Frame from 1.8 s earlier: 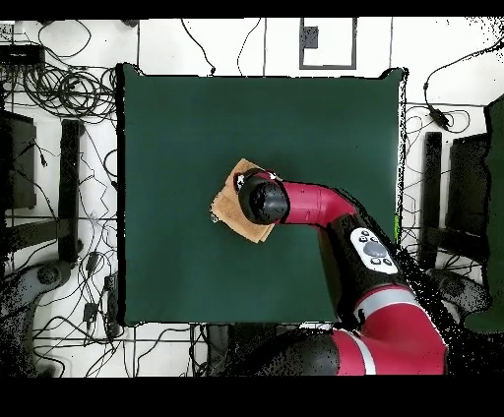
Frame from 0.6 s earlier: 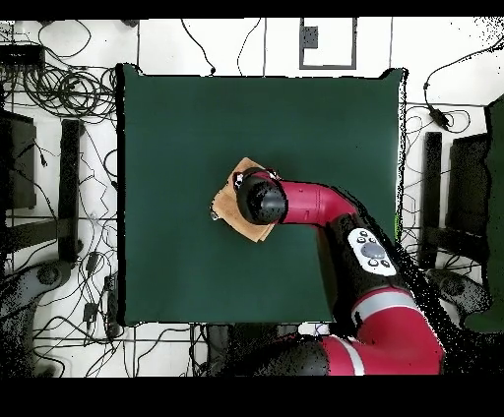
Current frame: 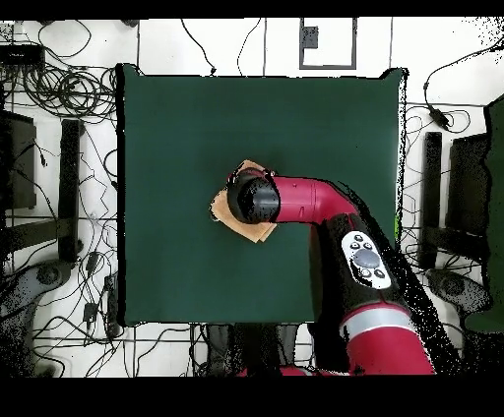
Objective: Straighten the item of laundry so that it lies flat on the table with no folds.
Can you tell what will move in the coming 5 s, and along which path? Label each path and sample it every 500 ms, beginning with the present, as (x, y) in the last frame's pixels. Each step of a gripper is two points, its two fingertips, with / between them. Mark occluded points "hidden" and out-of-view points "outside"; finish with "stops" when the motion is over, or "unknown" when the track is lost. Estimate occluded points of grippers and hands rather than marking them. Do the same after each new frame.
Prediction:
orange towel: (247, 202) (248, 209) (245, 215) (240, 211) (227, 205) (211, 199) (199, 196) (211, 196) (260, 194) (277, 197) (288, 203)
gripper: (253, 176)/(253, 176) (253, 190)/(253, 190) (245, 201)/(245, 201) (236, 201)/(236, 201) (222, 204)/(222, 204) (208, 206)/(208, 206) (192, 207)/(192, 207) (194, 206)/(194, 206) (239, 198)/(239, 198) (276, 199)/(276, 199) (286, 203)/(286, 203)

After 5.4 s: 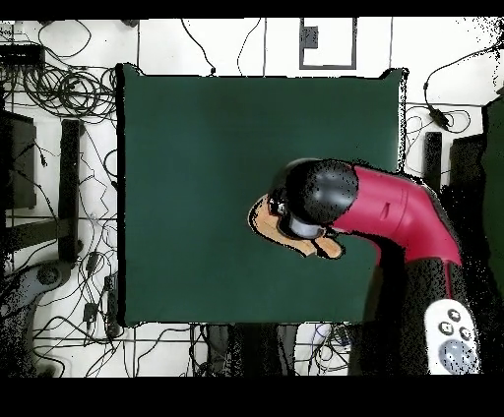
orange towel: (297, 211) (322, 212) (347, 213) (342, 204) (327, 194) (313, 184) (304, 178) (299, 178) (296, 182) (289, 192) (273, 203)
gripper: (300, 213)/(300, 213) (327, 214)/(327, 214) (353, 216)/(353, 216) (352, 211)/(352, 211) (335, 200)/(335, 200) (318, 192)/(318, 192) (303, 187)/(303, 187) (295, 193)/(295, 193) (286, 197)/(286, 197) (272, 206)/(272, 206) (253, 223)/(253, 223)

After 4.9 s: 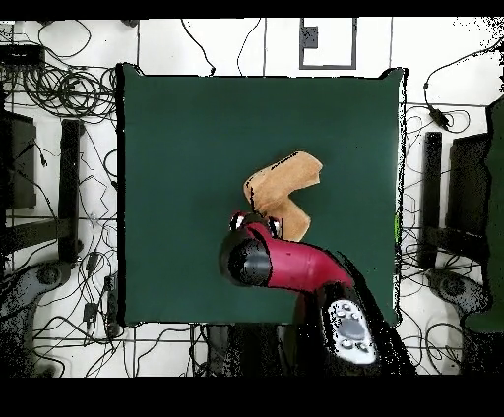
orange towel: (278, 199) (252, 219) (260, 228) (266, 234) (269, 236) (273, 233) (284, 221) (309, 194) (322, 161) (319, 147) (316, 138)
gripper: (258, 218)/(258, 218) (249, 240)/(249, 240) (261, 249)/(261, 249) (271, 253)/(271, 253) (270, 250)/(270, 250) (274, 242)/(274, 242) (282, 228)/(282, 228) (315, 193)/(315, 193) (330, 161)/(330, 161) (328, 144)/(328, 144) (325, 135)/(325, 135)

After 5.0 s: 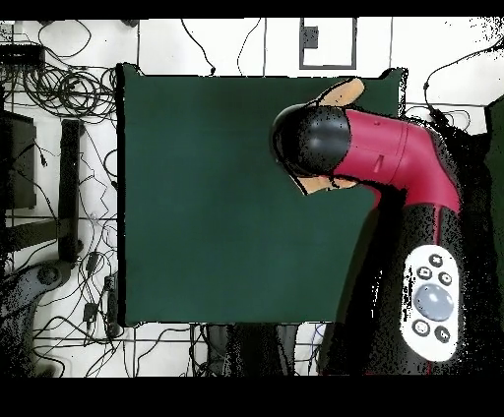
orange towel: (316, 138) (315, 143) (305, 159) (299, 168) (289, 160) (280, 152) stops
gripper: (325, 135)/(325, 135) (326, 138)/(326, 138) (313, 159)/(313, 159) (306, 172)/(306, 172) (297, 160)/(297, 160) (278, 154)/(296, 159) (280, 154)/(298, 159) (277, 151)/(296, 155) (246, 145)/(265, 148) (237, 147)/(255, 151) (235, 158)/(252, 162)

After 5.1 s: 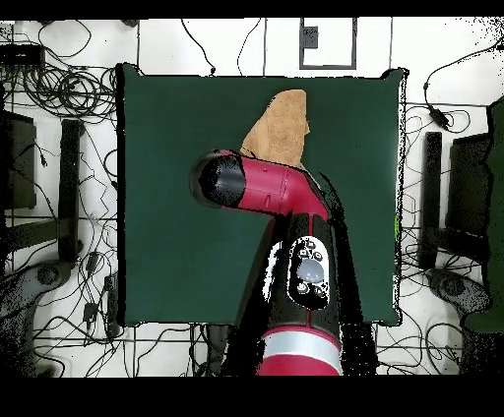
gripper: (235, 158)/(252, 162) (236, 161)/(252, 165) (236, 157)/(252, 162) (237, 152)/(253, 156) (239, 156)/(254, 160) (255, 158)/(269, 163) (263, 158)/(276, 163) (261, 157)/(274, 162) (252, 154)/(266, 159) (230, 142)/(244, 147) (217, 139)/(231, 143)

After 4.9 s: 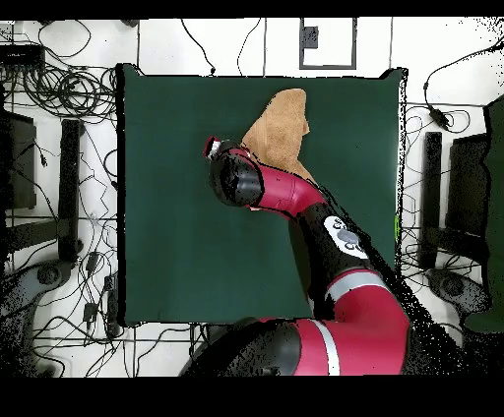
gripper: (219, 138)/(233, 143) (205, 141)/(220, 145) (193, 149)/(208, 152) (194, 147)/(208, 150) (198, 148)/(213, 152) (225, 144)/(240, 148) (242, 141)/(257, 145) (239, 144)/(254, 149) (235, 150)/(249, 154) (233, 153)/(247, 157) (240, 156)/(254, 161)

